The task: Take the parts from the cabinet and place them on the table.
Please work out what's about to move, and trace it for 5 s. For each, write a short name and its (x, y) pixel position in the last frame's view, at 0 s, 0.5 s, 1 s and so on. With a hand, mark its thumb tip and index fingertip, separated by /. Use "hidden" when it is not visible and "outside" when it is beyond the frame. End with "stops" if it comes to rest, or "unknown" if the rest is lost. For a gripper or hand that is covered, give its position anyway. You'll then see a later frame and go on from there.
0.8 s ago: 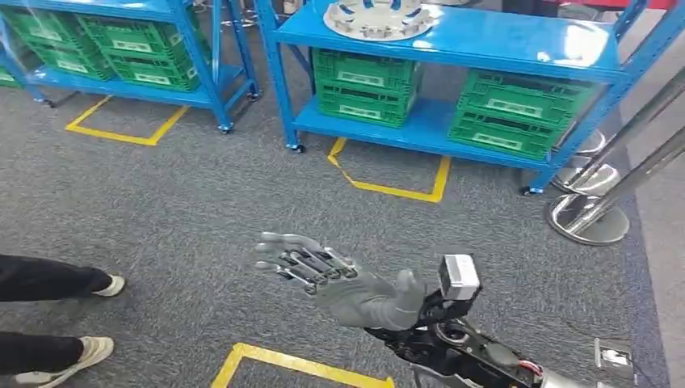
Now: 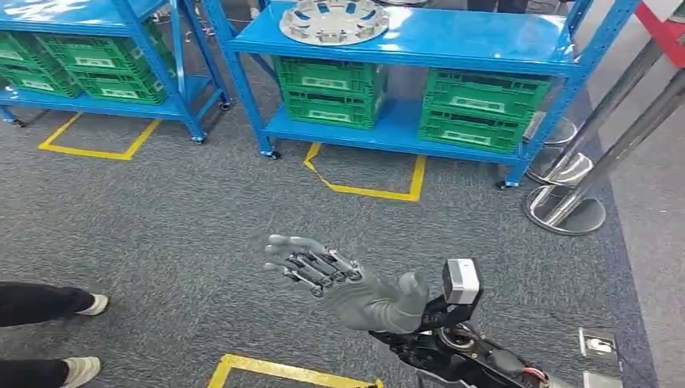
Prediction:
grey five-fingered robot hand: (409, 277)/(271, 238) (399, 273)/(263, 238) (406, 275)/(271, 236) (408, 279)/(273, 240) (410, 277)/(275, 238) (410, 277)/(273, 237) (415, 275)/(279, 234) (422, 276)/(286, 233) (430, 278)/(294, 233) (423, 277)/(288, 233) (430, 277)/(295, 231)

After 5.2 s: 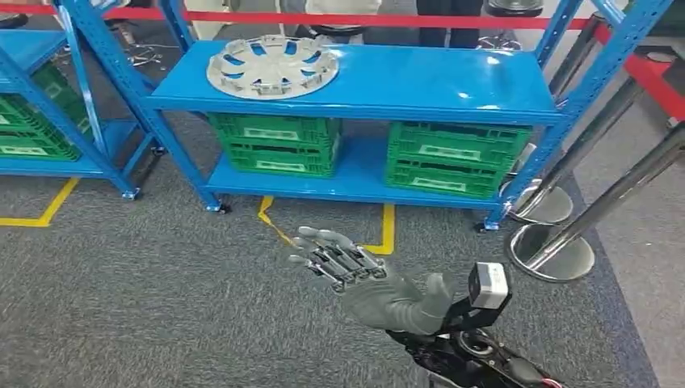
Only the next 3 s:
grey five-fingered robot hand: (436, 277)/(301, 229) (422, 268)/(284, 225) (404, 243)/(321, 212) (454, 243)/(424, 235) (489, 285)/(477, 278) (511, 349)/(502, 341) (514, 376)/(504, 366)

